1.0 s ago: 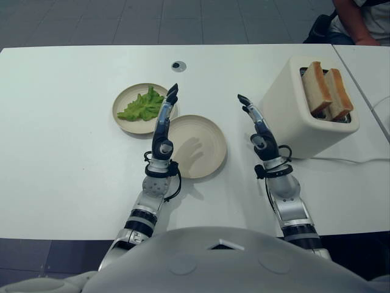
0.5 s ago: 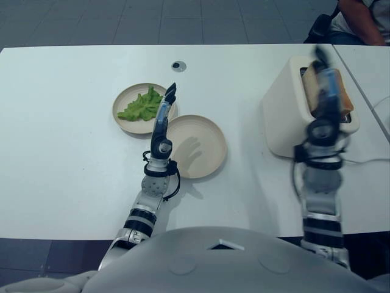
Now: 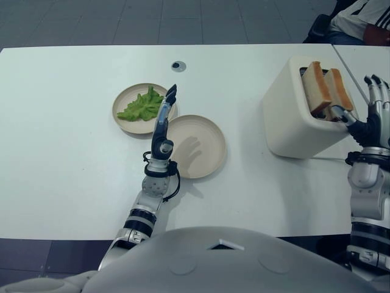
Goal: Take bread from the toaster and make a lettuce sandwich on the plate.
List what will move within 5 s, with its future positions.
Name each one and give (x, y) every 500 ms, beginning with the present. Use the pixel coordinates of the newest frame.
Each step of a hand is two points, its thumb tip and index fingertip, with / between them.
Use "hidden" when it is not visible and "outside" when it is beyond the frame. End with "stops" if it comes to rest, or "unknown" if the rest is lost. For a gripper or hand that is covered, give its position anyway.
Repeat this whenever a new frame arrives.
slice of white bread: (337, 96) (263, 111) (188, 127) (190, 138) (191, 144) (190, 143) (191, 143) (191, 143) (191, 143) (191, 143) (189, 144)
slice of white bread: (316, 89) (317, 88) (318, 87) (318, 87) (318, 87) (318, 87) (317, 87) (295, 82) (234, 97) (193, 129) (193, 132)
green lettuce leaf: (143, 106) (143, 106) (143, 106) (144, 105) (147, 107) (193, 134) (199, 139) (198, 138) (198, 138) (196, 139) (194, 138)
left robot hand: (167, 146)/(168, 100) (151, 135)/(141, 83) (135, 123)/(113, 67) (142, 120)/(132, 81) (146, 116)/(145, 97) (185, 138)/(187, 125) (194, 154)/(194, 122) (181, 151)/(177, 101) (176, 147)/(170, 92) (192, 147)/(194, 121) (186, 136)/(189, 125)
right robot hand: (333, 107)/(366, 77) (268, 113)/(287, 92) (203, 119)/(208, 107) (210, 130)/(210, 102) (214, 134)/(211, 94) (292, 97)/(311, 29) (315, 94)/(341, 52) (292, 86)/(313, 62) (244, 81)/(259, 68) (206, 110)/(213, 106) (225, 108)/(226, 104)

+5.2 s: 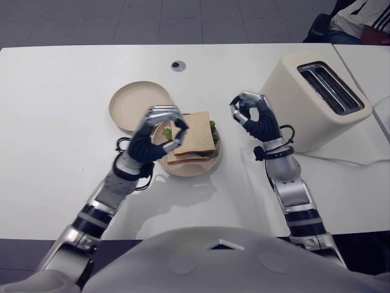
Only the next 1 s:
slice of white bread: (188, 145) (195, 136) (213, 115)
slice of white bread: (193, 133) (199, 126) (215, 109)
green lettuce leaf: (193, 137) (200, 130) (216, 110)
beige round plate: (188, 145) (195, 137) (213, 115)
left robot hand: (184, 131)/(186, 127) (166, 183)/(166, 175) (204, 154)/(193, 140)
right robot hand: (232, 107)/(232, 103) (202, 193)/(202, 189) (214, 142)/(221, 134)

